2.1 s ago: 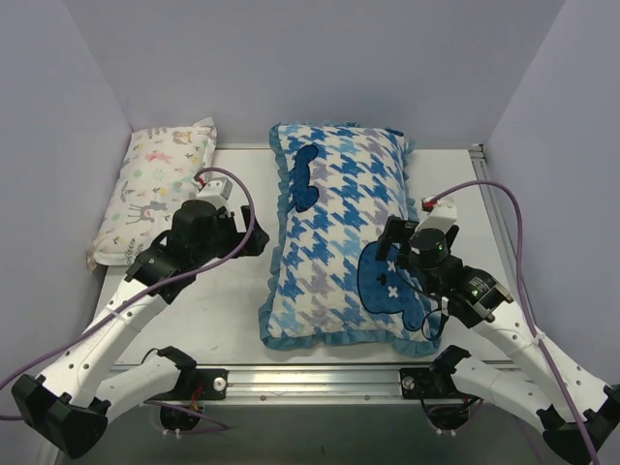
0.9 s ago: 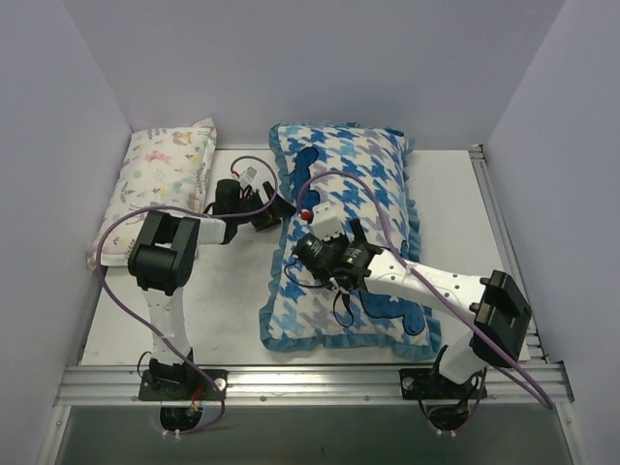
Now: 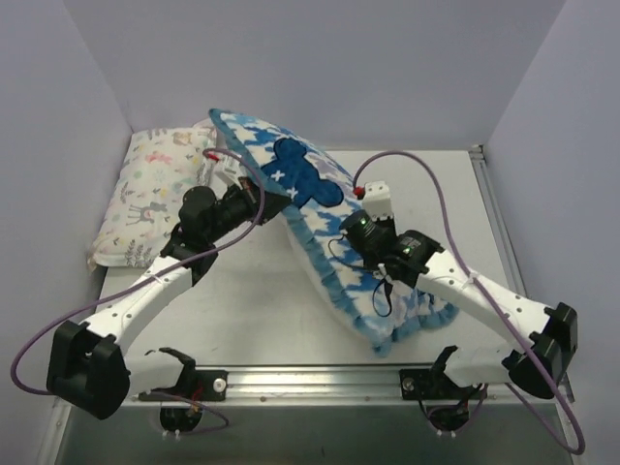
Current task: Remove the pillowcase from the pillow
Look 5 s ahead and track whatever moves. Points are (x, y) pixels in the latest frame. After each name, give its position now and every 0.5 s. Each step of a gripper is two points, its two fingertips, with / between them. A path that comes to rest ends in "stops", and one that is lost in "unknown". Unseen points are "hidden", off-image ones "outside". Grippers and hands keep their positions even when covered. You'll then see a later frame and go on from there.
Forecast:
blue houndstooth pillowcase: (334, 232) (319, 266) (327, 274) (341, 259) (352, 251) (355, 251) (359, 244) (361, 241) (362, 241) (366, 237) (370, 232)
robot's left gripper: (291, 196)/(291, 196) (324, 198)/(324, 198) (311, 192)/(311, 192) (297, 186)/(322, 181) (260, 213)/(289, 209) (238, 238)/(263, 233) (245, 246)/(245, 246) (251, 264)/(251, 264) (250, 264)/(250, 264) (247, 264)/(247, 264) (253, 259)/(253, 259)
robot's right gripper: (376, 235)/(380, 235) (390, 188)/(425, 191) (337, 258)/(373, 249) (384, 228)/(414, 236) (366, 228)/(401, 232) (315, 252)/(352, 241) (359, 234)/(362, 234) (342, 243)/(359, 240) (270, 258)/(301, 232) (284, 252)/(286, 250) (308, 226)/(311, 225)

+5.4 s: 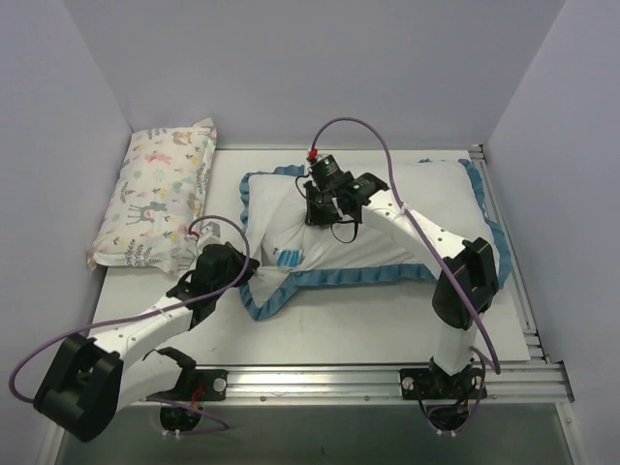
blue houndstooth pillowcase: (373, 229) (379, 231) (385, 234) (387, 240) (392, 239) (394, 241) (393, 242) (389, 242) (389, 242) (389, 242) (385, 228)
plain white pillow: (371, 222) (376, 228) (381, 234) (385, 236) (385, 236) (386, 237) (385, 234) (383, 228) (383, 227) (383, 226) (382, 215)
robot's left gripper: (257, 263)/(257, 263) (267, 267)/(267, 267) (253, 264)/(269, 256) (264, 230)/(290, 228) (259, 223)/(267, 221) (254, 238)/(257, 237) (245, 219)/(267, 209) (263, 235)/(286, 225) (277, 260)/(292, 248) (294, 254)/(308, 244) (299, 207)/(299, 207)
robot's right gripper: (310, 221)/(313, 220) (321, 235)/(324, 234) (339, 274)/(342, 273) (337, 271)/(340, 270) (342, 271)/(345, 270) (355, 277)/(358, 276) (353, 261)/(356, 260) (329, 233)/(333, 233) (323, 233)/(326, 232) (314, 232)/(317, 232) (304, 217)/(335, 212)

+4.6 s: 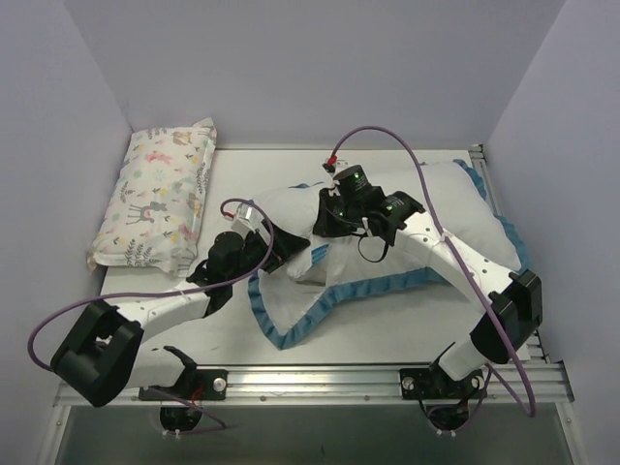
blue houndstooth pillowcase: (389, 242) (385, 226) (383, 225) (370, 229) (364, 235) (365, 242) (363, 242) (361, 241) (357, 239) (358, 243) (352, 251)
plain white pillow: (383, 226) (382, 213) (379, 213) (325, 197) (298, 203) (305, 225) (306, 229) (308, 232) (315, 243) (308, 252) (292, 249)
robot's left gripper: (295, 252)/(308, 240) (296, 203)/(296, 203) (287, 204)/(287, 204) (240, 178)/(240, 178) (204, 205)/(204, 205) (179, 193)/(205, 178) (247, 215)/(275, 211) (263, 220)/(263, 220) (267, 231)/(267, 231) (257, 231)/(257, 231) (226, 228)/(226, 228)
robot's right gripper: (313, 231)/(317, 231) (310, 216)/(343, 211) (343, 213)/(364, 212) (390, 206)/(392, 207) (377, 218)/(379, 219) (365, 247)/(367, 248) (357, 246)/(359, 246) (343, 241)/(368, 240) (298, 185)/(330, 176) (322, 189)/(324, 189) (358, 181)/(361, 182)

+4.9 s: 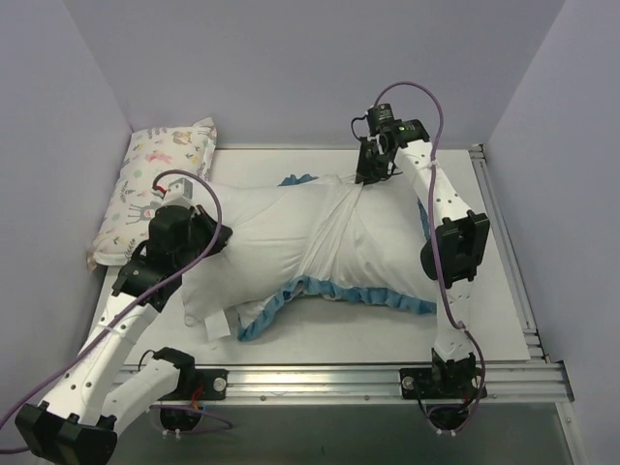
blue houndstooth pillowcase: (353, 250) (345, 255) (342, 252) (351, 232) (351, 238) (347, 246) (356, 245) (356, 246) (357, 242) (358, 237) (358, 235)
plain white pillow: (294, 250) (286, 245) (284, 244) (289, 232) (273, 231) (249, 225) (285, 243) (295, 248) (298, 246) (295, 241) (262, 236)
robot's left gripper: (228, 230)/(228, 230) (220, 217)/(220, 217) (222, 214)/(222, 214) (220, 199)/(220, 199) (202, 195)/(202, 195) (188, 184)/(193, 181) (185, 169)/(212, 159) (231, 238)/(258, 230) (242, 234)/(257, 228) (244, 218)/(244, 218) (182, 199)/(182, 199)
robot's right gripper: (359, 183)/(361, 183) (339, 188)/(376, 186) (295, 291)/(328, 276) (348, 255)/(351, 254) (372, 239)/(375, 239) (361, 185)/(364, 184) (330, 185)/(332, 185) (325, 171)/(357, 172) (338, 211)/(376, 207) (365, 223)/(368, 222) (405, 216)/(408, 217)

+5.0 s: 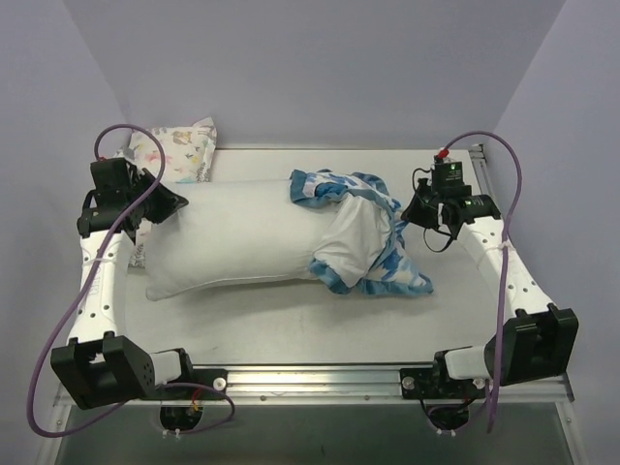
blue houndstooth pillowcase: (357, 234) (349, 239) (349, 239) (346, 240) (347, 236) (354, 217) (361, 209) (366, 216) (372, 222) (370, 224) (379, 225)
plain white pillow: (260, 235) (254, 237) (255, 238) (256, 243) (251, 242) (234, 223) (223, 211) (223, 207) (223, 203) (228, 202) (232, 204)
robot's left gripper: (183, 200)/(183, 200) (188, 204)/(188, 204) (192, 205)/(194, 204) (235, 197)/(266, 196) (266, 242)/(267, 242) (216, 166)/(216, 166) (192, 168)/(192, 168) (173, 156)/(173, 156) (189, 153)/(189, 153) (209, 157)/(209, 157) (212, 158)/(212, 158)
robot's right gripper: (406, 216)/(408, 217) (383, 232)/(418, 239) (374, 265)/(406, 272) (376, 269)/(378, 270) (380, 259)/(383, 260) (442, 219)/(444, 221) (458, 223)/(460, 225) (470, 225)/(472, 227) (404, 207)/(434, 221) (338, 228)/(377, 223) (409, 227)/(414, 229)

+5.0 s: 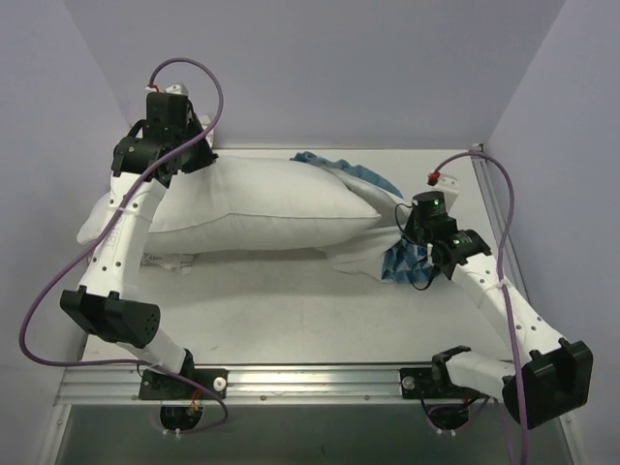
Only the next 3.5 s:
blue houndstooth pillowcase: (379, 225) (406, 224) (414, 228) (420, 244) (448, 260) (459, 266) (454, 266) (449, 265)
plain white pillow: (232, 204) (233, 197) (243, 181) (265, 166) (311, 204) (323, 219) (329, 226) (334, 232)
robot's left gripper: (212, 158)/(212, 158) (216, 149)/(216, 149) (215, 105)/(215, 105) (250, 93)/(250, 93) (301, 172)/(301, 172) (293, 215)/(317, 213) (261, 220)/(289, 220) (248, 226)/(275, 228)
robot's right gripper: (409, 227)/(414, 229) (460, 223)/(464, 227) (460, 225)/(464, 228) (397, 237)/(402, 238) (370, 278)/(399, 282) (376, 256)/(413, 259) (399, 228)/(442, 232) (398, 228)/(441, 231)

